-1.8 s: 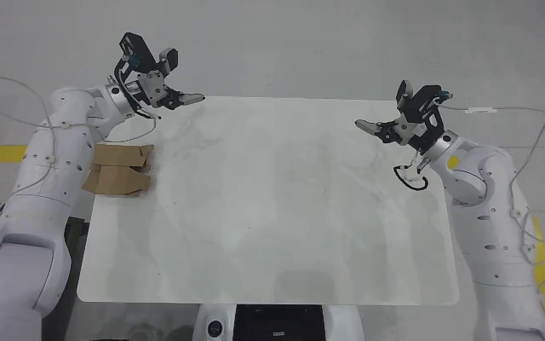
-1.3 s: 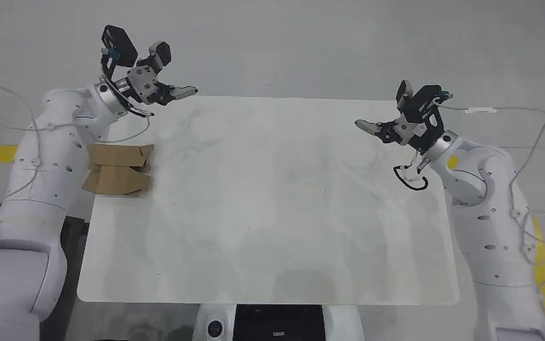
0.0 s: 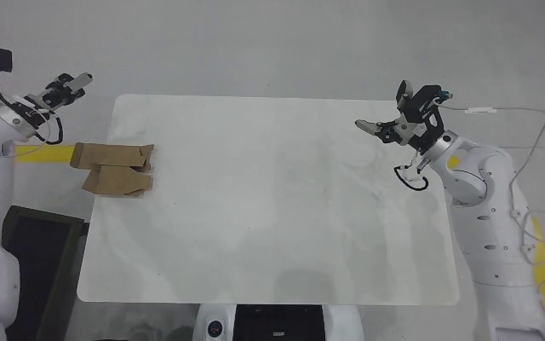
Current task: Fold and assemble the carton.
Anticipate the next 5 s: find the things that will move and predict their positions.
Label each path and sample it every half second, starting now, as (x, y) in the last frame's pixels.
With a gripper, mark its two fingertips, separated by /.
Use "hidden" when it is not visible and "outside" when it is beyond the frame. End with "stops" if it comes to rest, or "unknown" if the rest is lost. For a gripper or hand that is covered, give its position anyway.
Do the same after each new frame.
brown cardboard carton: (117, 168) (117, 168) (117, 168) (117, 168) (119, 168) (124, 158) (143, 131) (170, 110) (218, 130) (240, 159) (251, 180)
robot's left gripper: (77, 82)/(90, 76) (51, 115)/(72, 106) (54, 144)/(76, 129) (65, 160)/(89, 140) (77, 161)/(93, 142) (89, 143)/(89, 142) (89, 98)/(89, 98) (134, 66)/(134, 65) (200, 86)/(200, 86) (239, 123)/(239, 123) (252, 138)/(252, 138)
robot's right gripper: (355, 125)/(395, 85) (355, 125)/(395, 85) (355, 125)/(395, 85) (355, 125)/(395, 85) (355, 125)/(395, 85) (355, 125)/(395, 85) (355, 125)/(395, 85) (355, 125)/(395, 85) (355, 125)/(395, 85) (354, 126)/(395, 86) (320, 155)/(335, 112)

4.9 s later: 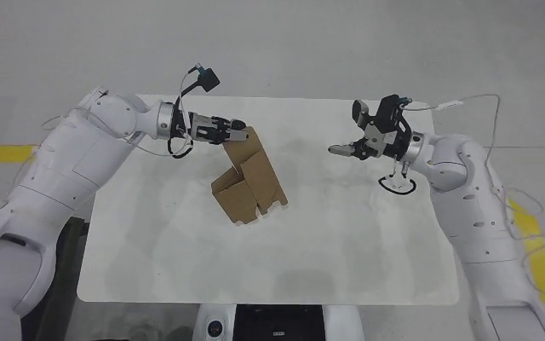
brown cardboard carton: (249, 179) (258, 185) (259, 182) (260, 184) (261, 187) (268, 165) (278, 140) (279, 130) (279, 128) (275, 131) (271, 136)
robot's left gripper: (249, 136)/(249, 137) (262, 146)/(262, 146) (262, 142)/(262, 142) (265, 144)/(265, 144) (266, 137)/(266, 143) (233, 94)/(230, 114) (235, 116)/(233, 133) (251, 138)/(249, 158) (259, 143)/(258, 153) (257, 141)/(257, 141) (246, 151)/(247, 151)
robot's right gripper: (329, 152)/(348, 107) (291, 177)/(290, 140) (275, 194)/(269, 160) (262, 188)/(260, 175) (259, 181)/(259, 180) (270, 153)/(270, 152) (282, 126)/(282, 125) (283, 119)/(283, 119) (285, 116)/(285, 115) (291, 118)/(289, 112) (306, 147)/(303, 129)

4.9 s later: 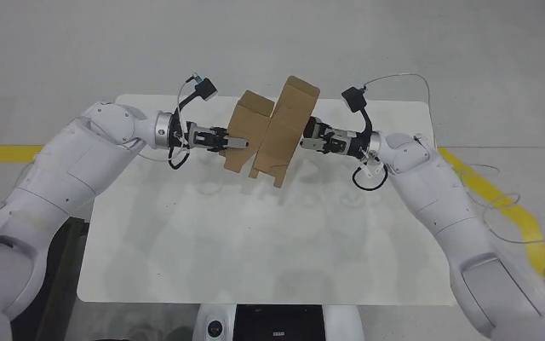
brown cardboard carton: (272, 133) (267, 150) (267, 150) (264, 142) (267, 161) (269, 179) (270, 183) (270, 183) (266, 175) (266, 171) (269, 175)
robot's left gripper: (248, 145)/(248, 145) (245, 160)/(245, 160) (245, 160)/(245, 160) (242, 154)/(242, 154) (245, 178)/(245, 178) (249, 188)/(249, 188) (249, 188)/(249, 188) (249, 188)/(249, 188) (242, 178)/(242, 178) (246, 179)/(246, 179) (248, 181)/(248, 181)
robot's right gripper: (303, 144)/(301, 126) (308, 151)/(304, 133) (308, 151)/(304, 133) (313, 147)/(312, 132) (310, 151)/(308, 136) (309, 156)/(304, 139) (304, 166)/(299, 148) (304, 166)/(299, 148) (309, 161)/(302, 144) (312, 159)/(306, 146) (300, 164)/(295, 153)

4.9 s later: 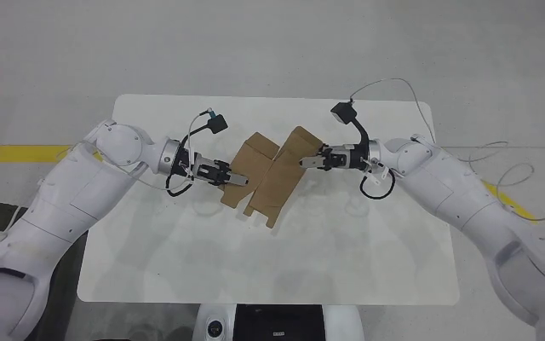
brown cardboard carton: (269, 175) (269, 175) (278, 151) (288, 134) (288, 134) (290, 133) (287, 134) stops
robot's left gripper: (248, 182)/(248, 182) (247, 182)/(247, 182) (241, 158)/(244, 160) (239, 138)/(240, 127) (248, 142)/(251, 130) (248, 144)/(249, 131) (246, 134)/(248, 119) (246, 131)/(252, 116) (249, 132)/(256, 123) (253, 137)/(259, 134) (255, 136)/(256, 135)
robot's right gripper: (303, 164)/(297, 151) (291, 162)/(291, 161) (297, 144)/(297, 144) (312, 128)/(312, 128) (310, 130)/(310, 130) (311, 129)/(311, 129) (307, 131)/(307, 131) stops

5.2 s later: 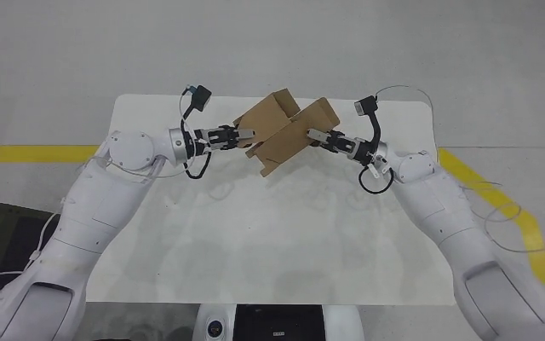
brown cardboard carton: (284, 131) (260, 145) (262, 158) (264, 170) (267, 175) (267, 176) (265, 175) (263, 175) (261, 175) (264, 175) (266, 174)
robot's left gripper: (255, 133)/(255, 133) (250, 143)/(250, 143) (248, 164)/(248, 164) (250, 172)/(250, 172) (253, 175)/(253, 175) stops
robot's right gripper: (308, 132)/(307, 132) (331, 136)/(331, 127) (299, 175)/(291, 150) (286, 176)/(282, 163) (288, 167)/(285, 157) (279, 172)/(276, 162) (278, 170)/(275, 161) (278, 171)/(275, 161) (282, 181)/(277, 159) (278, 179)/(274, 166) (274, 176)/(272, 166)

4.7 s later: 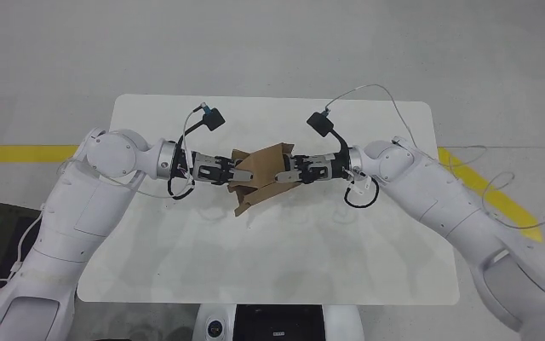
brown cardboard carton: (265, 176) (267, 174) (270, 173) (276, 171) (280, 166) (279, 164) (276, 166) (272, 168) (280, 164) (281, 181) (271, 196)
robot's left gripper: (253, 176)/(253, 176) (252, 177)/(252, 177) (252, 178)/(252, 178) (252, 176)/(255, 181) (245, 165)/(251, 178) (247, 163)/(249, 174) (256, 164)/(255, 174) (257, 163)/(260, 172) (254, 159)/(255, 167) (249, 159)/(252, 165) (253, 162)/(255, 169)
robot's right gripper: (278, 180)/(275, 166) (272, 175)/(269, 165) (267, 174)/(266, 168) (266, 170)/(266, 170) (273, 164)/(273, 164) (269, 159)/(269, 159) (264, 163)/(264, 162) (261, 166)/(261, 166) (270, 160)/(270, 160) (271, 179)/(271, 179) (261, 196)/(261, 196)

